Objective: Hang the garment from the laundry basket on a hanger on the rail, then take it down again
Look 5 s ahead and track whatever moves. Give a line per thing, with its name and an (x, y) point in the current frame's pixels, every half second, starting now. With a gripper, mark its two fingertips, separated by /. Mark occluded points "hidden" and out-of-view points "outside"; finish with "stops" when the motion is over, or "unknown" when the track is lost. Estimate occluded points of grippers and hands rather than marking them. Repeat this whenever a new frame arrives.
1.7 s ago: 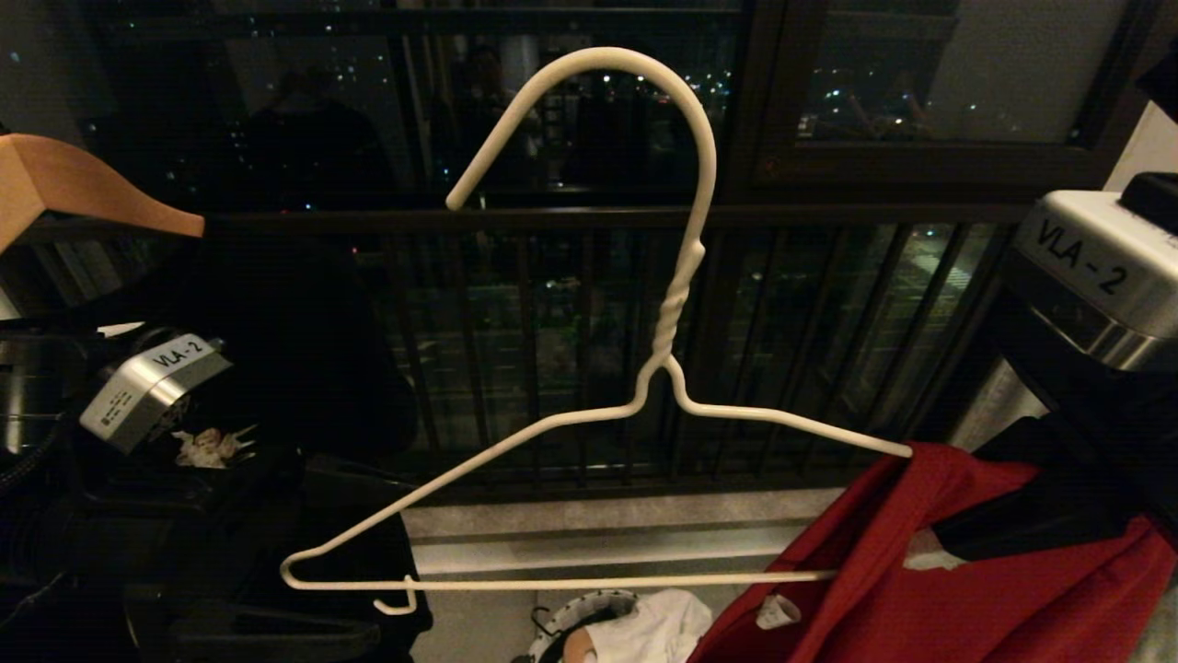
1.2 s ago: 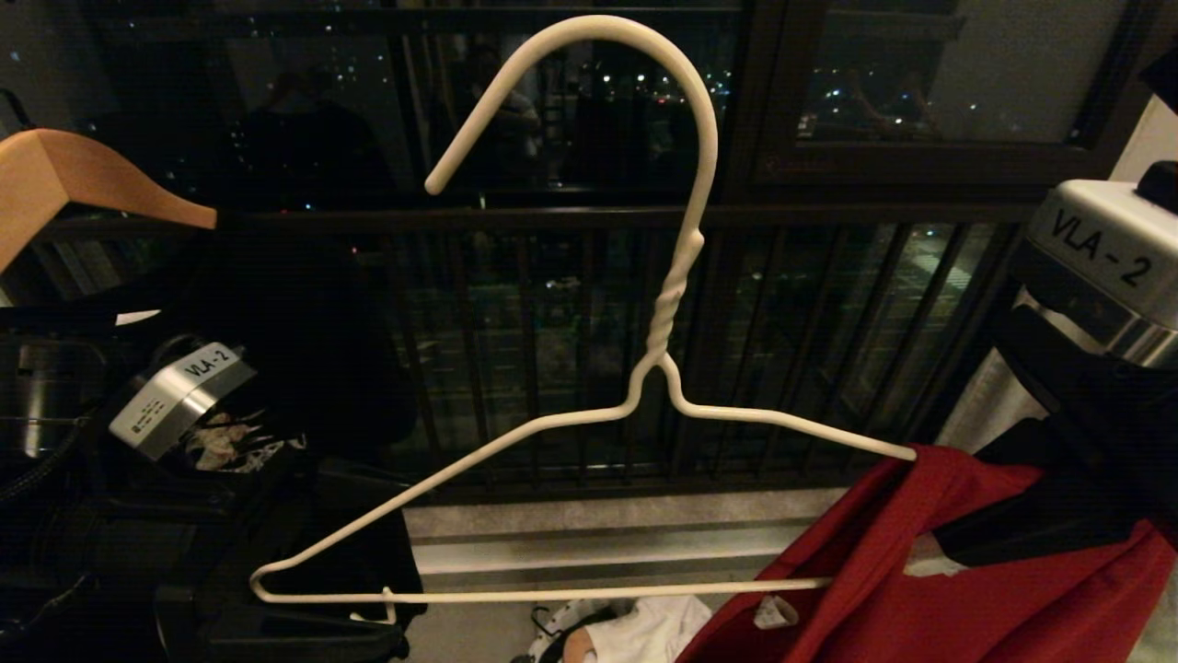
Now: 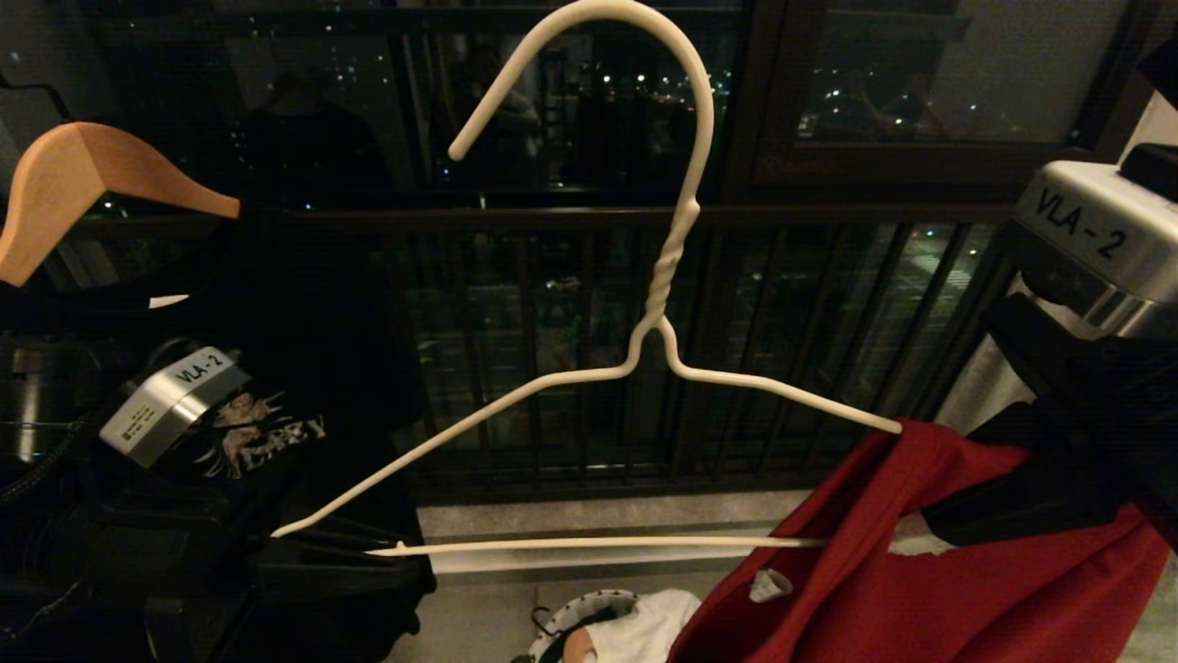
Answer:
white wire hanger: (644, 350) (642, 361) (642, 373) (647, 384) (648, 418) (625, 526) (595, 606) (574, 578) (553, 549) (537, 526) (529, 507)
red garment: (926, 569) (919, 568) (909, 566) (891, 561) (859, 575) (821, 628) hidden hidden hidden hidden hidden
robot's left gripper: (421, 542)/(418, 553) (425, 540)/(422, 551) (439, 544)/(435, 555) (440, 546)/(436, 556) (440, 547)/(437, 557) (440, 547)/(436, 556) (437, 539)/(434, 548) (424, 515)/(421, 523) (411, 500)/(408, 508) (394, 484)/(391, 492) (384, 466)/(381, 474)
robot's right gripper: (892, 538)/(887, 527) (884, 536)/(878, 526) (879, 531)/(874, 521) (898, 575)/(855, 485) (923, 627)/(840, 452) (900, 610)/(821, 423) (877, 593)/(811, 417) (873, 557)/(828, 406) (873, 531)/(840, 425) (882, 538)/(881, 535) (861, 537)/(860, 534)

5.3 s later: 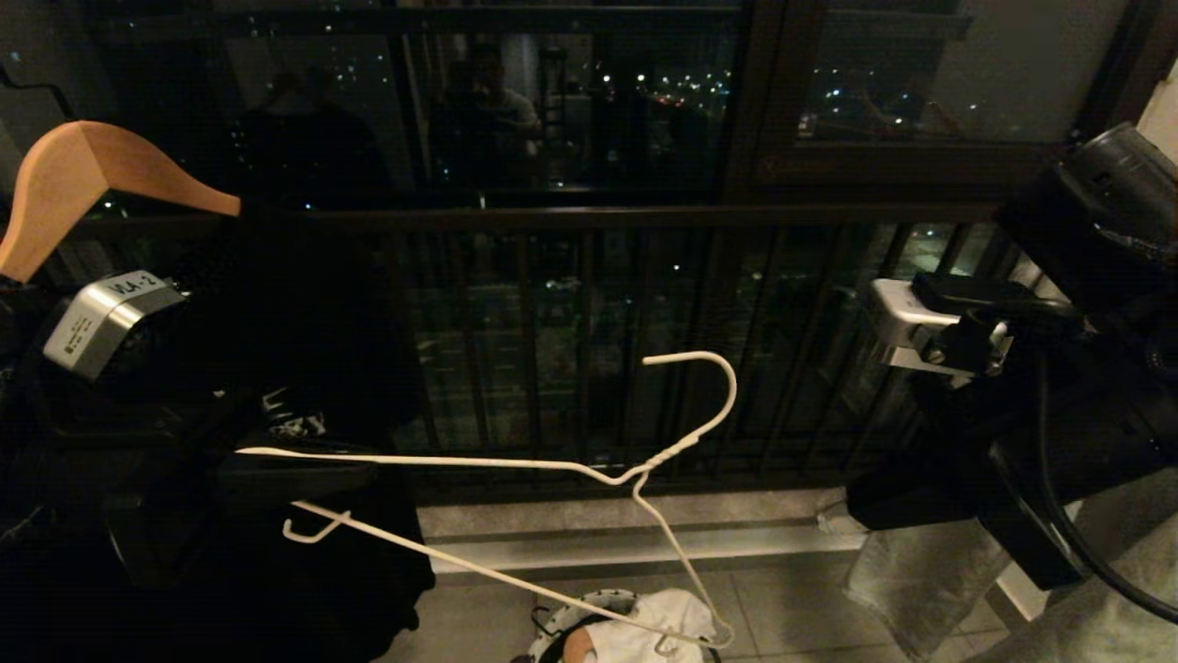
white wire hanger: (525, 497) (514, 482) (486, 449) (473, 431) (464, 418) (440, 406) (420, 394) (407, 397) (404, 396) (412, 391) (421, 378)
robot's left gripper: (376, 453)/(373, 460) (364, 443)/(360, 450) (332, 414)/(328, 421) (307, 398)/(303, 405) (288, 394)/(284, 401) (263, 388)/(258, 396) (244, 378)/(238, 387) (244, 377)/(239, 386) (244, 376)/(239, 385) (249, 374)/(243, 383) (245, 357)/(240, 365)
robot's right gripper: (839, 519)/(838, 517) (785, 484)/(785, 482) (762, 479)/(762, 477) (742, 516)/(731, 444) (704, 523)/(692, 424) (671, 553)/(660, 440) (640, 555)/(628, 440) (599, 561)/(595, 452) (578, 551)/(582, 451) (603, 563)/(600, 452) (638, 561)/(632, 446)

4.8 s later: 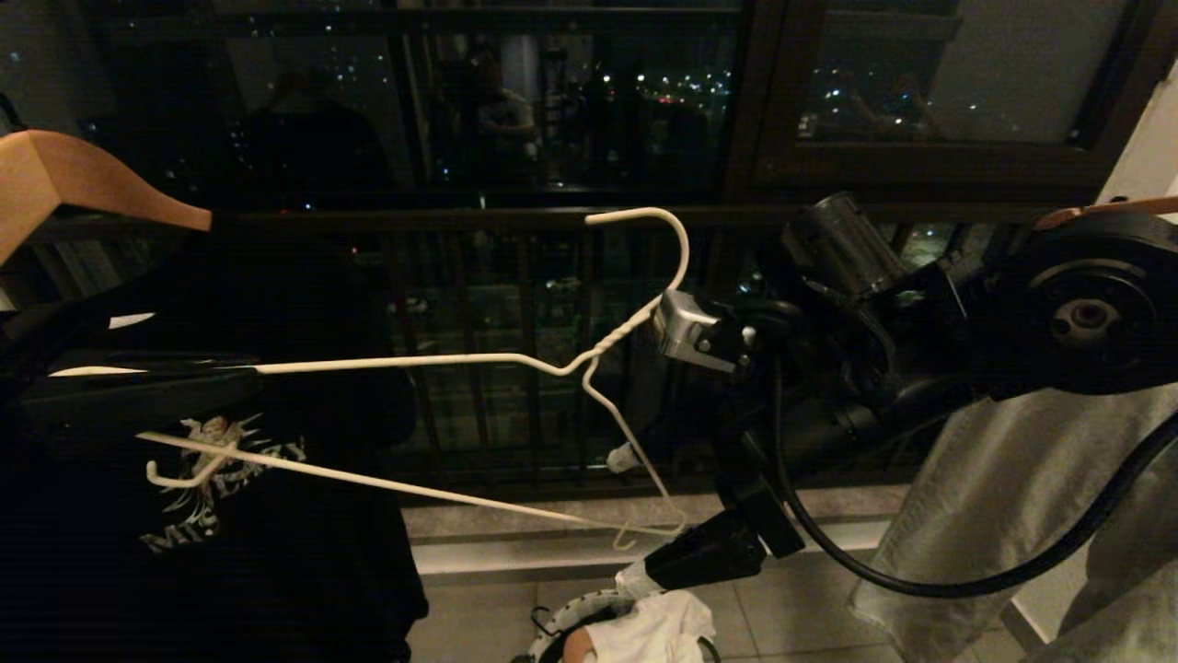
white wire hanger: (423, 381) (418, 374) (415, 369) (415, 367) (414, 363) (410, 357) (414, 367) (406, 366) (429, 370) (470, 382) (528, 394)
robot's left gripper: (251, 359)/(247, 366) (232, 355)/(227, 362) (223, 354)/(218, 362) (220, 353)/(215, 361) (222, 347)/(217, 355) (222, 343)/(218, 351) (220, 334)/(216, 341) (212, 321)/(207, 327) (207, 299)/(177, 328) (211, 248)/(180, 286) (200, 215)/(185, 234)
robot's right gripper: (635, 584)/(625, 462) (635, 529)/(636, 429) (626, 520)/(626, 430) (618, 530)/(618, 438) (620, 565)/(616, 463) (615, 580)/(610, 474) (606, 561)/(603, 512) (603, 540)/(603, 531) (605, 535)/(604, 527) (616, 542)/(615, 535) (665, 560)/(664, 555)

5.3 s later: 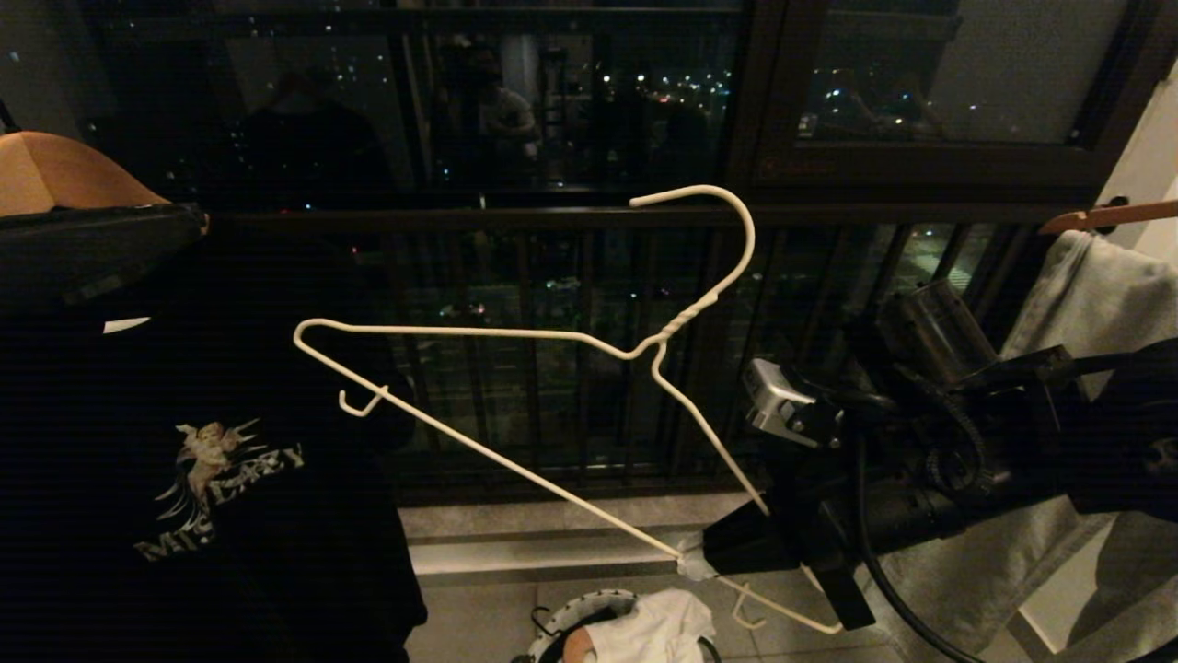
white wire hanger: (582, 402) (716, 344) (858, 258) (933, 181) (934, 158) (907, 167) (899, 174) (909, 179) (940, 190) (974, 207) (981, 214)
robot's left gripper: (193, 206)/(182, 216) (165, 190)/(164, 191) (150, 177)/(149, 178) (150, 179)/(149, 180) (151, 180)/(150, 180) (152, 180)/(151, 180) (149, 179)/(148, 179) (149, 179)/(148, 179) (148, 179)/(147, 179) (139, 198)/(138, 199) (171, 333)/(169, 335)
robot's right gripper: (698, 562)/(697, 557) (762, 497)/(764, 493) (843, 415)/(846, 413) (900, 317)/(904, 316) (895, 289)/(899, 288) (878, 282)/(882, 282) (874, 296)/(878, 295) (886, 302)/(890, 302) (900, 310)/(942, 303) (979, 344)/(1061, 330) outside

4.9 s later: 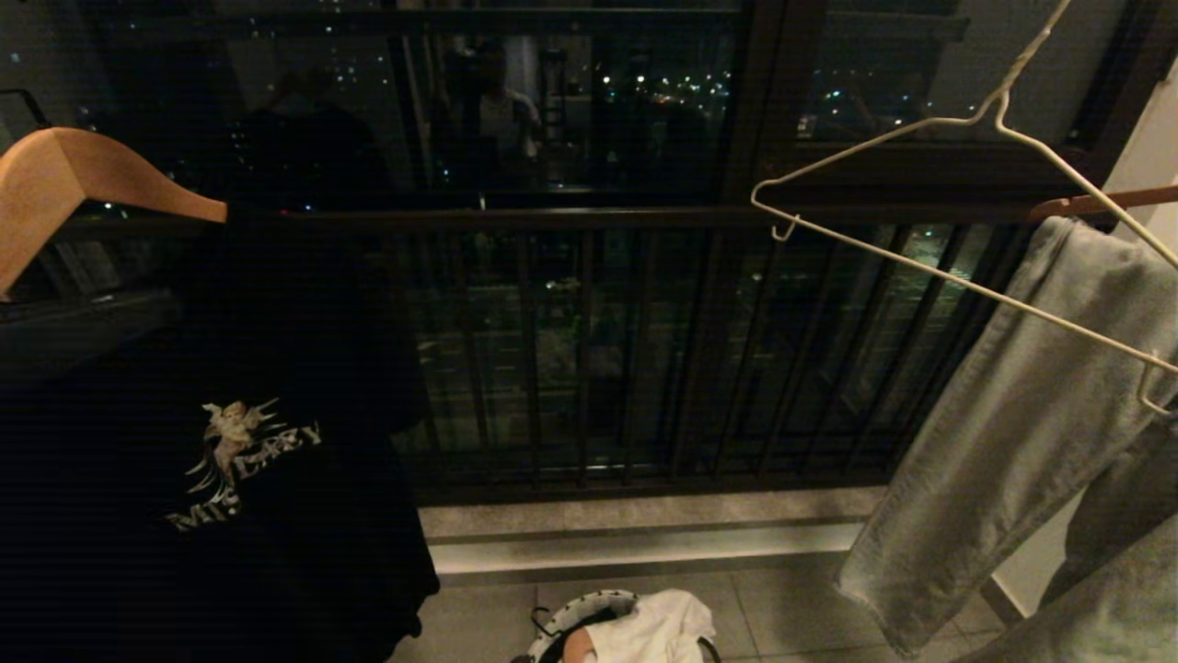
white wire hanger: (994, 215) (952, 213) (983, 227) (985, 232) (982, 229) (943, 213) (906, 199) (881, 192) (908, 198) (932, 207) (937, 213)
robot's left gripper: (161, 293)/(159, 295) (131, 437)/(130, 441) outside outside outside outside outside outside outside outside outside

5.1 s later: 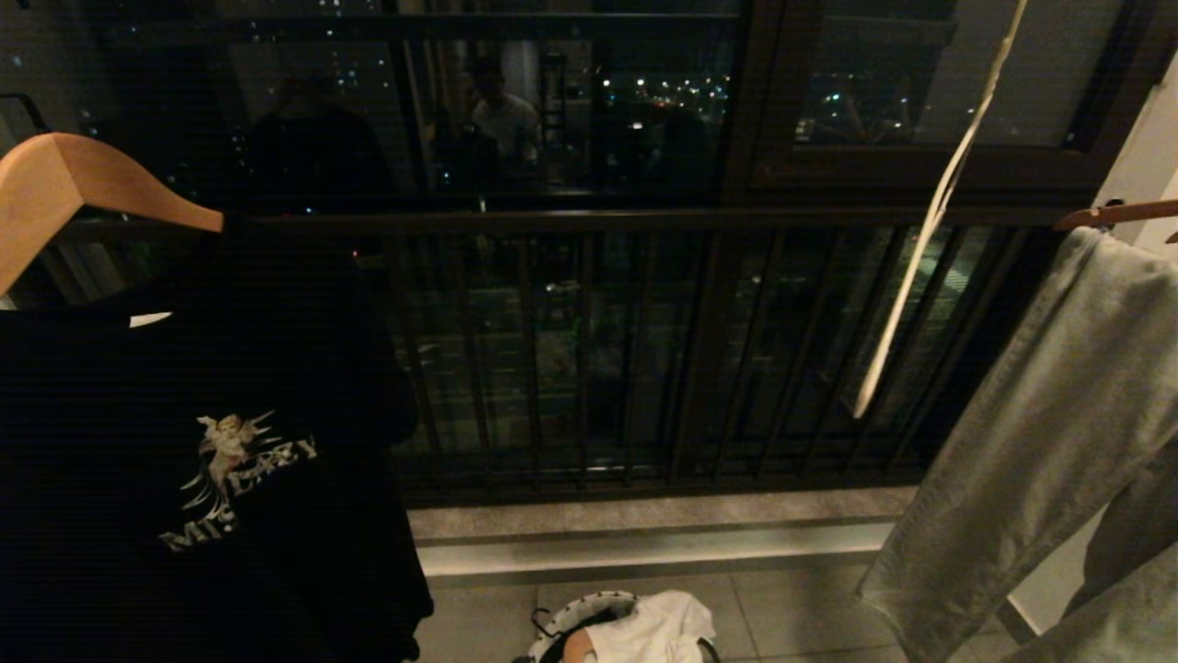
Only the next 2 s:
white wire hanger: (935, 214) (921, 208) (946, 213) (965, 220) (982, 228)

